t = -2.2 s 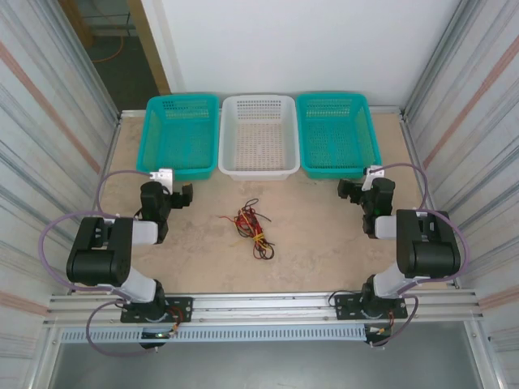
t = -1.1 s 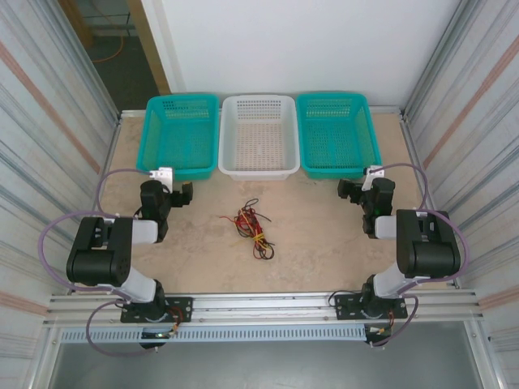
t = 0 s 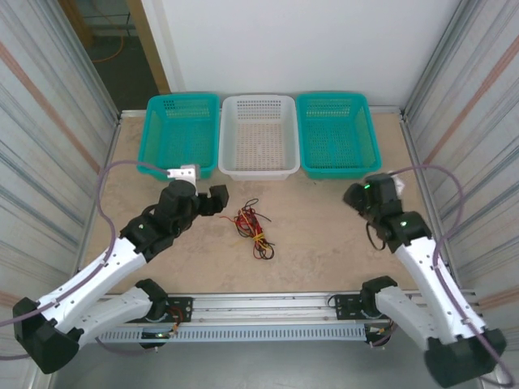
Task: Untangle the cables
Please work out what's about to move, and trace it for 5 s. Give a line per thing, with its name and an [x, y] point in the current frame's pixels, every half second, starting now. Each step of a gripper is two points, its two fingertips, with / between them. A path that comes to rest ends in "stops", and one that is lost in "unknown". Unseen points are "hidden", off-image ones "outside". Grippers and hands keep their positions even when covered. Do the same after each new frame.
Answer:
yellow cable: [256, 234] [256, 234] [256, 234] [254, 231] [242, 227] [230, 224] [224, 222] [221, 219] [213, 212] [206, 207] [206, 204]
yellow cable: [249, 224] [249, 224] [249, 224] [247, 221] [236, 220] [224, 219] [218, 218] [216, 212] [210, 201] [202, 196] [202, 192]
red cables: [249, 224] [249, 224] [249, 224] [247, 222] [239, 222] [230, 222] [226, 222] [222, 217] [213, 206] [206, 200] [206, 196]
black cables: [255, 232] [255, 232] [255, 232] [254, 229] [244, 227] [235, 225] [230, 225] [225, 222] [216, 212] [209, 205] [209, 201]
robot's left gripper: [197, 189]/[223, 188] [178, 198]/[204, 192] [187, 204]/[206, 196] [202, 208]/[222, 199] [216, 214]/[231, 202] [223, 214]/[234, 199] [229, 214]/[236, 202] [234, 205]/[236, 203] [201, 186]/[203, 184] stops
robot's right gripper: [352, 193]/[373, 206] [259, 249]/[288, 237] [251, 238]/[260, 234] [254, 226]/[255, 226] [244, 213]/[245, 212] [233, 217]/[234, 216] [228, 219]/[229, 218] [226, 218]/[232, 209] [234, 200]/[255, 190] [214, 211]/[234, 203] [224, 209]/[227, 208]

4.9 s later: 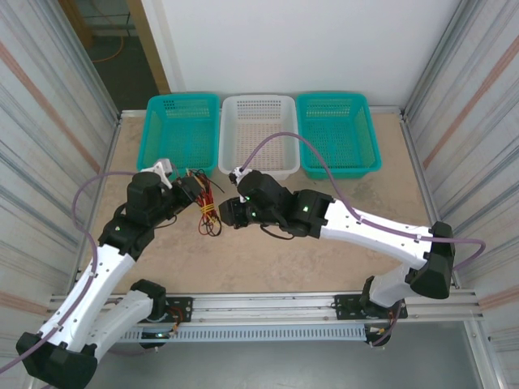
yellow cable: [206, 207] [208, 196] [209, 185] [211, 174] [213, 174] [227, 177] [224, 173] [211, 170] [213, 167] [232, 169] [227, 177]
yellow cable: [202, 194] [201, 182] [201, 170] [200, 157] [201, 160] [204, 178] [199, 162] [199, 146] [203, 157] [204, 175] [202, 166]
red cables: [206, 199] [205, 183] [204, 167] [204, 151] [204, 154] [206, 173] [204, 156] [203, 138] [204, 151] [204, 167] [202, 158]
black cables: [209, 204] [209, 188] [210, 172] [210, 156] [210, 159] [212, 178] [210, 161] [210, 142] [210, 153] [212, 172] [210, 161]
robot's left gripper: [198, 184]/[201, 182] [204, 178]/[205, 176] [198, 151]/[198, 150] [193, 142]/[192, 140] [193, 147]/[193, 146] [198, 164]/[199, 164] [192, 146]/[191, 146] [188, 128]/[187, 127] [193, 139]/[193, 139] [200, 162]/[200, 161] [189, 143]/[188, 143]
robot's right gripper: [222, 210]/[228, 208] [239, 194]/[240, 194] [242, 182]/[243, 182] [224, 214]/[224, 214] [221, 208]/[221, 208] [264, 156]/[265, 156] [274, 172]/[274, 172] [229, 219]/[230, 219] [221, 200]/[221, 199] [274, 130]/[275, 130] [269, 177]/[269, 177]

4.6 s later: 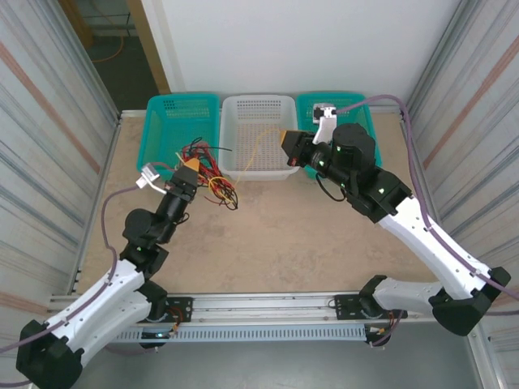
yellow cable: [236, 170] [225, 178] [220, 185] [248, 158] [295, 117] [309, 129] [296, 144] [283, 147] [259, 153] [253, 151] [237, 138]
yellow cable: [204, 178] [201, 163] [200, 157] [197, 171] [199, 198] [225, 219] [245, 223] stops
red cables: [204, 169] [201, 155] [199, 147] [195, 160] [200, 188] [228, 211] [249, 217] [248, 214] stops
black cables: [212, 176] [210, 157] [208, 150] [202, 166] [205, 195] [231, 222] [252, 225] stops
robot's left gripper: [197, 162]/[197, 161] [190, 141]/[189, 141] [191, 130]/[190, 129] [185, 157]/[185, 156] [178, 184]/[178, 182] [218, 206]/[219, 204] [232, 205]/[248, 196] [230, 177]/[242, 175] [252, 180]/[261, 177] [255, 174]/[260, 171] [235, 146]/[235, 145]
robot's right gripper: [283, 133]/[284, 133] [258, 186]/[258, 186] [242, 224]/[242, 224] [303, 182]/[303, 182] [355, 149]/[355, 148] [340, 152]/[341, 152] [330, 162]/[331, 162] [316, 167]/[316, 167] [299, 164]/[300, 164] [293, 167]/[293, 167] [286, 177]/[286, 177]

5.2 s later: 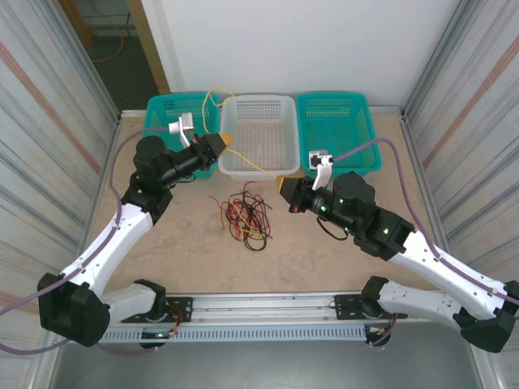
yellow cable: [227, 130] [184, 104] [178, 109] [181, 117] [174, 142] [172, 147] stops
robot's left gripper: [229, 137]/[229, 137] [181, 110]/[181, 110] [175, 114]/[176, 114] [176, 114]/[177, 114] [163, 119]/[182, 115] [176, 145]/[192, 141] [216, 225]/[227, 224] [218, 225]/[232, 223] stops
robot's right gripper: [280, 179]/[280, 179] [297, 183]/[313, 183] [299, 186]/[314, 186] [296, 187]/[310, 187] [294, 188]/[307, 188] [280, 195]/[297, 194] [265, 214]/[281, 212] [249, 231]/[265, 227] [256, 236]/[263, 233] [250, 231]/[260, 226] [248, 231]/[256, 227]

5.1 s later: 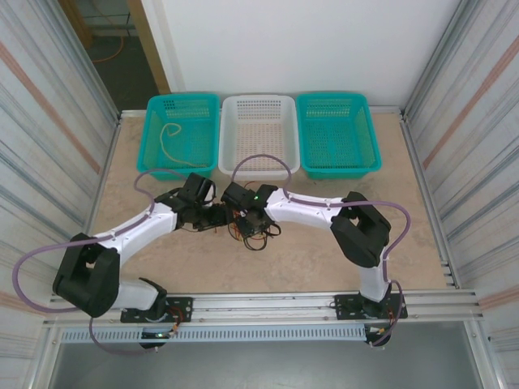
yellow cable: [242, 220] [242, 220] [242, 220] [243, 218] [245, 206] [252, 188] [261, 185] [263, 181] [267, 172] [281, 157] [294, 143]
red cables: [246, 213] [246, 213] [246, 213] [246, 215] [248, 226] [249, 231] [250, 229] stops
black cables: [251, 223] [251, 223] [251, 223] [252, 225] [254, 234] [254, 239] stops
robot's left gripper: [217, 223]/[231, 220] [218, 223]/[232, 220] [217, 223]/[231, 219] [217, 223]/[231, 219] [223, 222]/[236, 217] [224, 221]/[237, 216] [214, 194]/[229, 189] [232, 208]/[247, 203] [237, 217]/[252, 212] [235, 224]/[251, 218] [231, 231]/[246, 224]
robot's right gripper: [246, 230]/[255, 225] [248, 234]/[256, 229] [248, 233]/[254, 229] [251, 231]/[252, 230] [241, 225]/[242, 225] [253, 196]/[253, 196] [264, 196]/[264, 195] [259, 194]/[260, 194] [258, 183]/[259, 182] [277, 164]/[277, 163] [312, 148]/[313, 148]

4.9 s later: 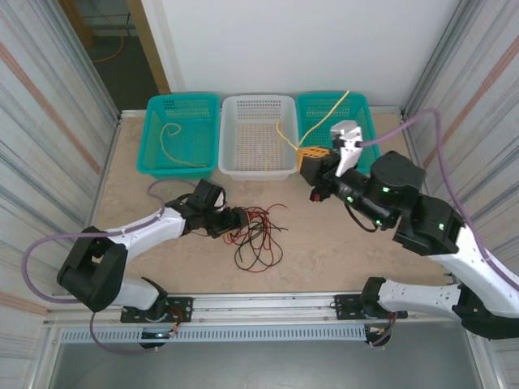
yellow cable: [297, 143] [284, 147] [271, 151] [251, 144] [220, 122] [190, 100] [188, 126] [182, 135] stops
robot's left gripper: [232, 229]/[247, 223] [223, 197]/[241, 192] [222, 171]/[240, 177] [238, 173]/[251, 177] [243, 173]/[244, 173] [185, 126]/[186, 126] [167, 133]/[175, 124] [166, 129]/[177, 117] [206, 186]/[221, 182] [221, 225]/[233, 223] [225, 226]/[236, 223]
robot's right gripper: [300, 152]/[301, 152] [298, 152]/[299, 152] [274, 162]/[274, 161] [270, 162]/[270, 162] [274, 166]/[279, 163] [282, 190]/[302, 186] [281, 195]/[301, 192] [281, 195]/[300, 192] [276, 202]/[296, 203] [272, 225]/[288, 226] [255, 232]/[271, 229]

